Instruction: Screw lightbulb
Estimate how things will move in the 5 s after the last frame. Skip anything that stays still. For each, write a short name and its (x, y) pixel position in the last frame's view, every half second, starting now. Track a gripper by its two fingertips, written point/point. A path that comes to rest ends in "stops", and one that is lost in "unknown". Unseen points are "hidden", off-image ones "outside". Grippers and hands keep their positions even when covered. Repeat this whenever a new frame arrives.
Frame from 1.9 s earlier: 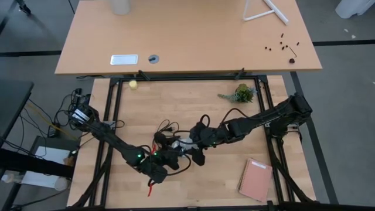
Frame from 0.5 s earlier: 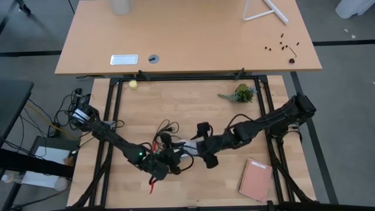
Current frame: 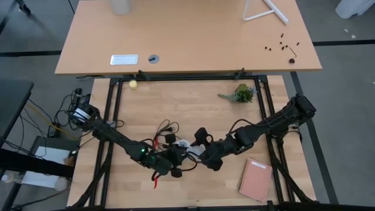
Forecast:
white lightbulb: (194, 151) (193, 149) (191, 148) (190, 148) (189, 148) (189, 148) (189, 148) stops

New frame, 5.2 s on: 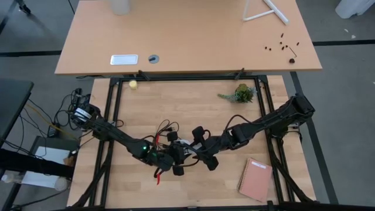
white lightbulb: (186, 148) (184, 148) (182, 149) (185, 148) (188, 146) (191, 145) (195, 145) (200, 145) (203, 145) stops
round silver lamp base with cord: (182, 148) (182, 148) (182, 148) (185, 147) (187, 146) (190, 145) (194, 145) (199, 145) (202, 145) stops
robot's left gripper: (191, 146)/(192, 152) (186, 146)/(187, 154) (172, 150)/(175, 158) (177, 144)/(180, 152) (184, 144)/(187, 151) (194, 140)/(196, 147) (203, 137)/(205, 145) (204, 138)/(206, 146) (209, 137)/(211, 146) stops
robot's right gripper: (192, 156)/(188, 146) (199, 155)/(194, 144) (200, 152)/(196, 142) (195, 149)/(192, 138) (196, 150)/(192, 139) (197, 149)/(195, 138) (204, 145)/(203, 135) (208, 145)/(207, 135) stops

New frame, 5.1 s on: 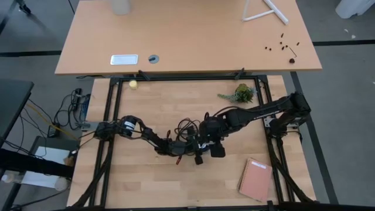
robot's right gripper: (209, 148)/(208, 138) (210, 150)/(206, 140) (213, 151)/(206, 142) (213, 151)/(207, 142) (211, 150)/(204, 142) (210, 150)/(204, 142) (209, 150)/(205, 140) (207, 149)/(208, 139) (204, 147)/(210, 139) stops

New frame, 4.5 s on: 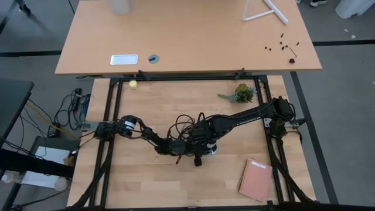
robot's right gripper: (203, 145)/(211, 139) (202, 148)/(211, 138) (203, 148)/(209, 134) (210, 153)/(204, 139) (216, 149)/(203, 141) (213, 147)/(202, 141) (213, 148)/(203, 143) (212, 150)/(204, 143) (210, 152)/(206, 143) (206, 151)/(208, 141) (205, 147)/(212, 140)

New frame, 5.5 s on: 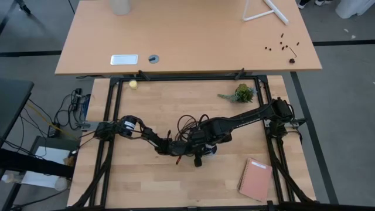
robot's right gripper: (204, 143)/(214, 141) (204, 142)/(215, 140) (201, 143)/(215, 137) (203, 147)/(214, 136) (211, 151)/(207, 135) (216, 147)/(202, 139) (215, 146)/(200, 141) (216, 150)/(202, 146) (213, 149)/(202, 145) (213, 150)/(204, 144) (212, 152)/(206, 143)

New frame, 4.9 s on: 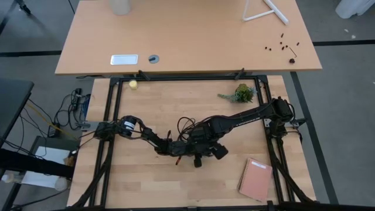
robot's right gripper: (212, 151)/(206, 143) (208, 152)/(208, 141) (204, 148)/(210, 140) (202, 145)/(211, 141) (201, 145)/(212, 139) (203, 146)/(214, 136) (207, 150)/(211, 136) (213, 151)/(205, 138) (216, 148)/(202, 143) (214, 150)/(202, 144) (211, 150)/(203, 144)

